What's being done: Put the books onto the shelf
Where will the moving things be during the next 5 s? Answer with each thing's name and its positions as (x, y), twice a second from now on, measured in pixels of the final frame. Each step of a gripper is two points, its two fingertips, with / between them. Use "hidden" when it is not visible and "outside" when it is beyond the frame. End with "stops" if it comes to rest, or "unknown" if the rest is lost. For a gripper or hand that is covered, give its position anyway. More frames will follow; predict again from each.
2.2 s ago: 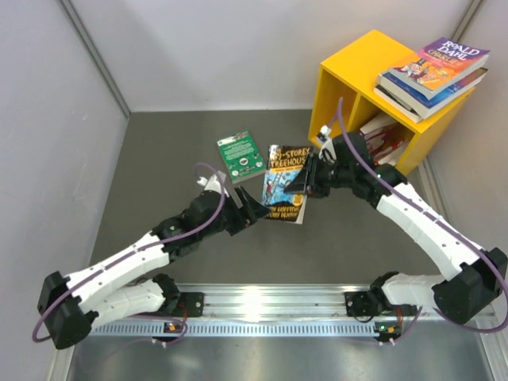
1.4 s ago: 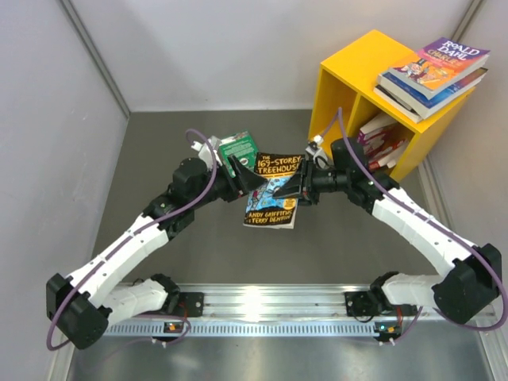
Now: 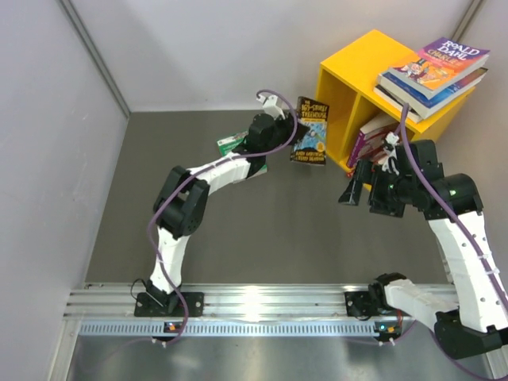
black Treehouse book: (310, 131) (333, 118) (333, 121) (331, 128) stops
green paperback book: (241, 156) (241, 156) (241, 156) (241, 156) (241, 156) (241, 156) (241, 156) (241, 156) (245, 159) (267, 179) (277, 185)
robot's left gripper: (305, 128)/(308, 128) (325, 115)/(328, 115) (325, 119)/(329, 119) (325, 128)/(328, 128) (314, 134)/(330, 128) (298, 143)/(315, 139) (230, 127)/(248, 115) (205, 133)/(224, 122) (223, 135)/(242, 125) (243, 169)/(263, 161) (243, 156)/(264, 148)
robot's right gripper: (341, 200)/(370, 208) (347, 203)/(377, 211) (348, 222)/(377, 229) (347, 225)/(377, 231) (346, 227)/(376, 233) (341, 224)/(369, 232) (331, 219)/(355, 230) (321, 214)/(344, 226) (329, 222)/(352, 237) (316, 211)/(338, 223) (299, 182)/(321, 190)

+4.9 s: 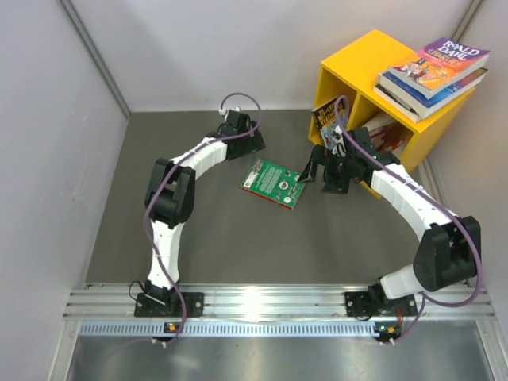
green paperback book: (275, 183) (290, 199) (302, 214) (306, 221) (304, 221) (302, 218) (301, 207) (300, 194) (298, 177) (295, 161) (299, 144)
robot's left gripper: (241, 155)/(263, 147) (269, 165)/(291, 160) (292, 185)/(316, 183) (249, 157)/(272, 145) (269, 231)/(288, 218) (282, 227)/(298, 212) (268, 222)/(285, 210) (278, 205)/(286, 195) (293, 185)/(294, 184) (289, 171)/(292, 170) (300, 134)/(303, 133)
robot's right gripper: (299, 182)/(321, 190) (305, 185)/(328, 192) (310, 191)/(334, 197) (309, 218)/(332, 223) (304, 223)/(325, 229) (306, 235)/(310, 237) (307, 225)/(311, 226) (299, 211)/(301, 213) (294, 209)/(295, 210) (294, 196)/(310, 205) (323, 205)/(346, 214)

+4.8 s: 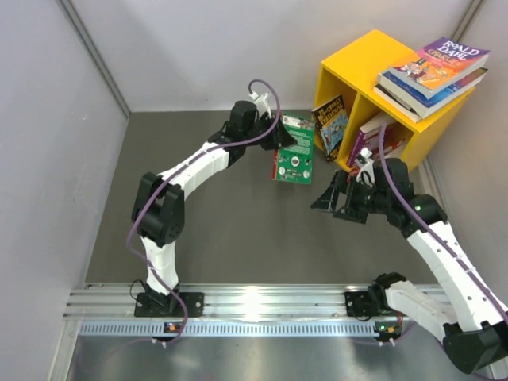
green paperback book: (294, 149) (311, 132) (324, 117) (331, 115) (333, 122) (333, 125) (331, 130) (331, 131) (332, 133) (337, 124) (340, 122)
robot's left gripper: (293, 143)/(296, 142) (315, 121)/(318, 120) (317, 110)/(321, 110) (328, 102)/(332, 103) (331, 117)/(335, 117) (328, 116)/(348, 116) (315, 115)/(337, 115) (314, 114)/(319, 114) (322, 122)/(325, 123) (327, 112)/(331, 113) (333, 111)/(337, 112)
robot's right gripper: (313, 206)/(334, 213) (335, 215)/(360, 224) (338, 218)/(363, 227) (339, 222)/(365, 230) (345, 228)/(373, 235) (345, 227)/(372, 234) (343, 224)/(369, 231) (342, 226)/(368, 234) (341, 228)/(367, 237) (341, 233)/(366, 242) (340, 235)/(365, 245)

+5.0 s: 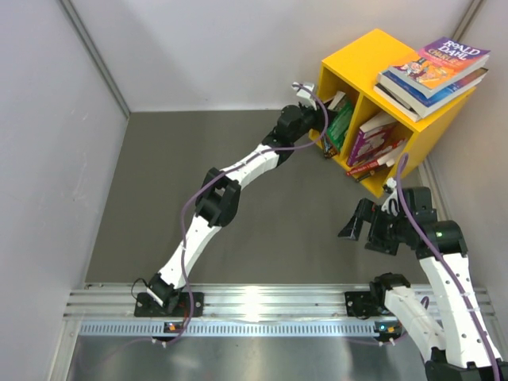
robot's left gripper: (331, 111)/(338, 113) (320, 114)/(341, 118) (278, 100)/(302, 99) (292, 142)/(292, 142) (329, 126)/(329, 126) (313, 145)/(313, 145) (318, 138)/(318, 138) (328, 136)/(328, 136) (307, 161)/(307, 161) (251, 166)/(274, 165) (171, 188)/(200, 181)
robot's right gripper: (340, 235)/(365, 245) (340, 235)/(365, 245) (338, 237)/(362, 248) (337, 236)/(361, 247) (339, 237)/(363, 247) (339, 238)/(364, 247) (339, 238)/(363, 247) (343, 243)/(369, 251) (342, 241)/(368, 248) (335, 203)/(358, 210) (341, 196)/(363, 200)

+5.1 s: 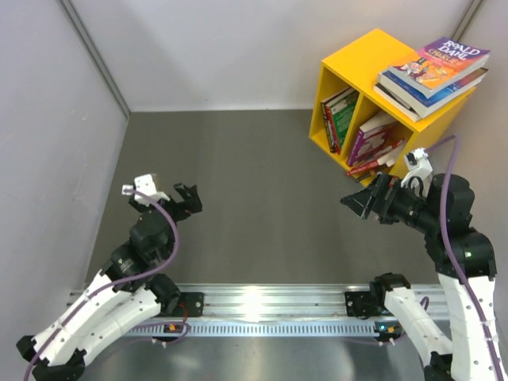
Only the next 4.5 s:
robot's left gripper: (165, 193)/(195, 185) (172, 202)/(202, 199) (158, 207)/(184, 200) (160, 192)/(185, 186) (166, 188)/(191, 185) stops
robot's right gripper: (342, 197)/(364, 201) (344, 196)/(365, 197) (354, 203)/(378, 205) (357, 198)/(380, 206) (347, 207)/(373, 211) (352, 188)/(379, 188) (352, 181)/(378, 180) stops

